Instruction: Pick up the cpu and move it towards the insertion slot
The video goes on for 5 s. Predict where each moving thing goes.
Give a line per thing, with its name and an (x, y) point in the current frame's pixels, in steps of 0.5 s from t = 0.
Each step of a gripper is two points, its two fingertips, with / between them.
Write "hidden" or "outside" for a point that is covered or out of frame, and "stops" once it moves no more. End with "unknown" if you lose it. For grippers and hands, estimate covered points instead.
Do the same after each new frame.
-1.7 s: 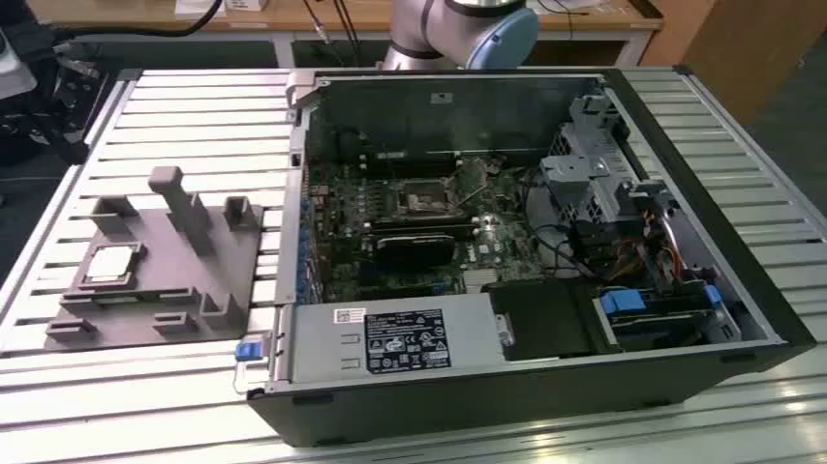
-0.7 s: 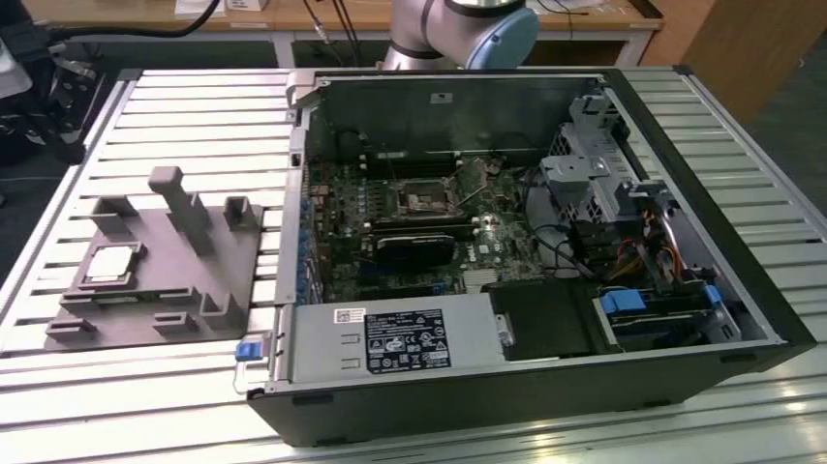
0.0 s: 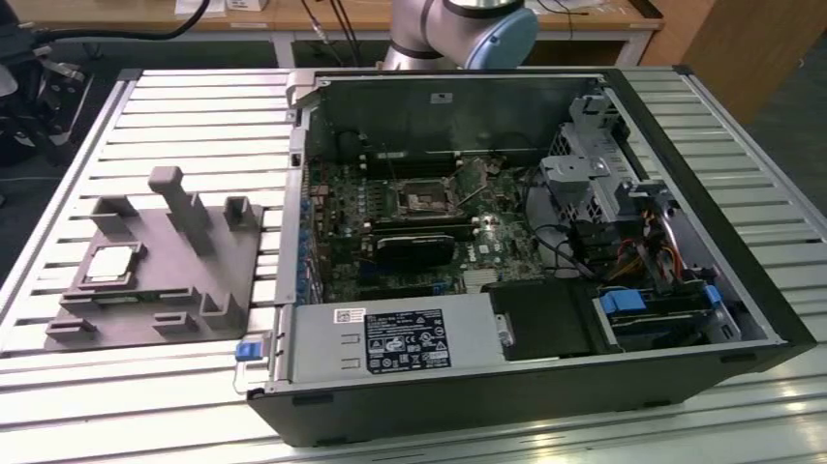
gripper: (78, 178)/(78, 178) (73, 179)/(73, 179) (69, 181)/(68, 181) (64, 182)/(63, 182) (60, 184)/(59, 184) (58, 185)/(58, 185) (59, 187)/(58, 187) (62, 190)/(61, 190) (65, 195)/(65, 195) (70, 201)/(69, 201) (73, 206)/(72, 206)

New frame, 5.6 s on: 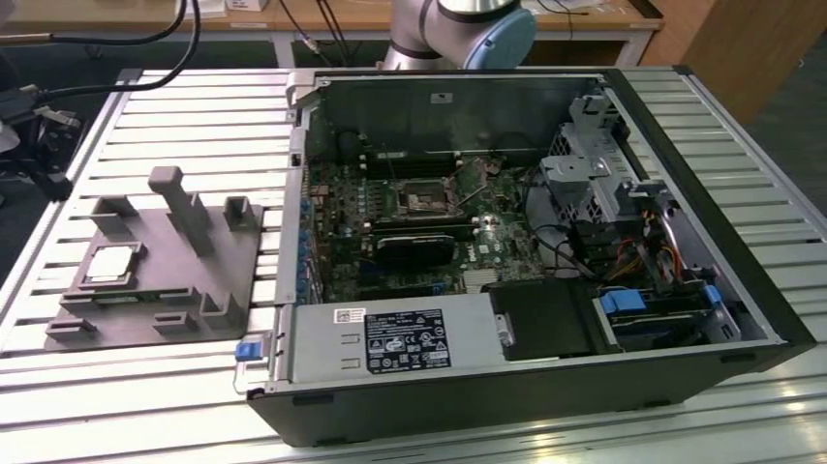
gripper: (76, 210)/(75, 210) (78, 213)/(77, 213) (80, 216)/(80, 216) (81, 217)/(81, 217) (83, 219)/(82, 219) (84, 221)/(83, 221) (85, 222)/(84, 222) (86, 223)/(86, 223) stops

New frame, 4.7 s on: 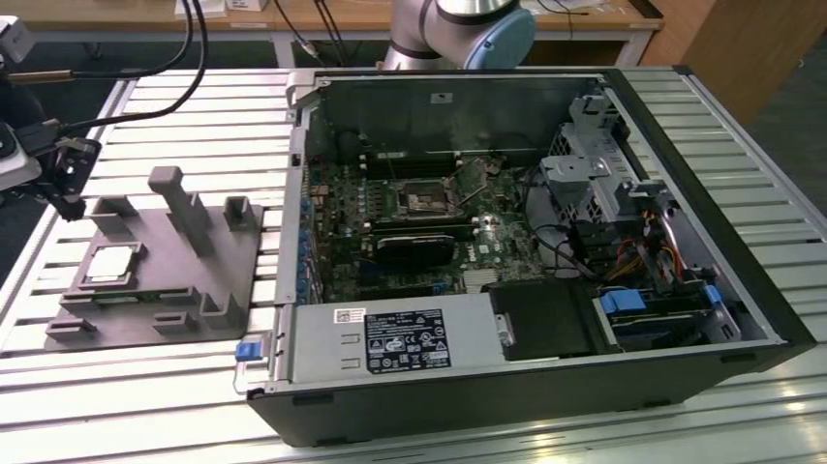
gripper: (89, 227)/(88, 227) (90, 228)/(89, 228) (91, 230)/(90, 230) (92, 231)/(91, 231) (93, 232)/(92, 232) (94, 234)/(93, 234) (94, 235)/(94, 235) (96, 237)/(95, 237) (98, 239)/(97, 239) stops

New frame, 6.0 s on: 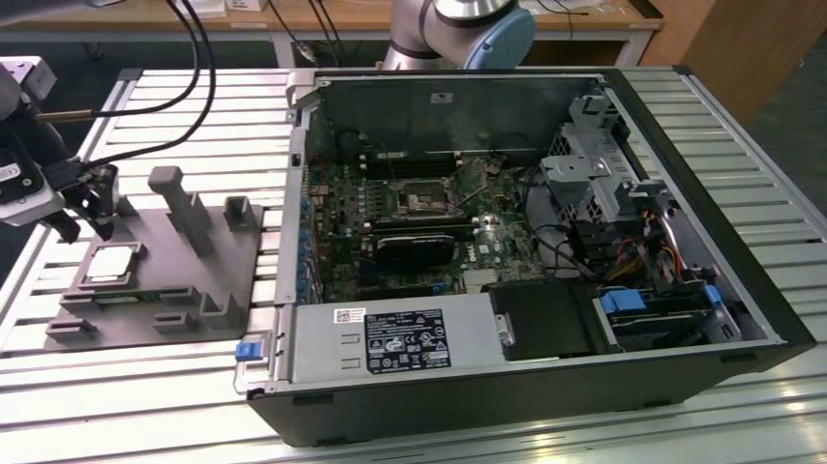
gripper: (117, 245)/(90, 248) (124, 245)/(82, 248) (126, 246)/(82, 249) (127, 247)/(83, 250) (127, 247)/(84, 251) (129, 249)/(85, 253) (131, 252)/(88, 256) (134, 257)/(91, 260) (135, 259)/(92, 263) (139, 261)/(91, 265) (142, 262)/(89, 266)

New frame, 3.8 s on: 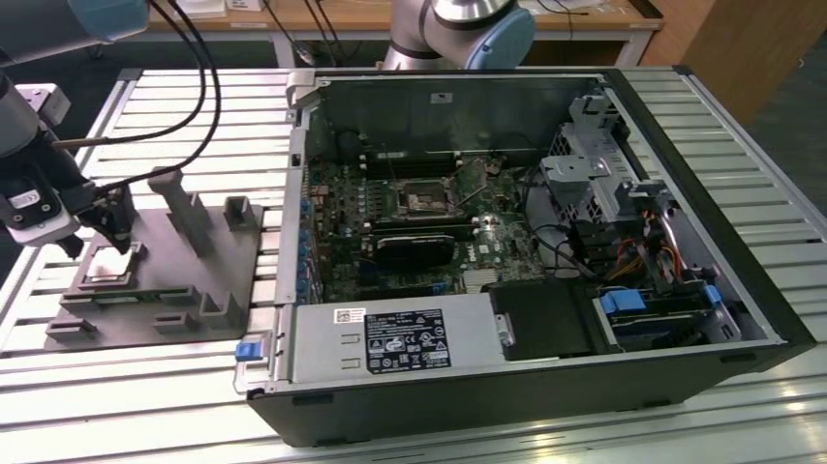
gripper: (134, 258)/(92, 262) (136, 260)/(93, 264) (141, 261)/(89, 266) (143, 263)/(90, 267) (143, 264)/(92, 268) (144, 264)/(92, 269) (146, 266)/(94, 271) (147, 268)/(96, 272) stops

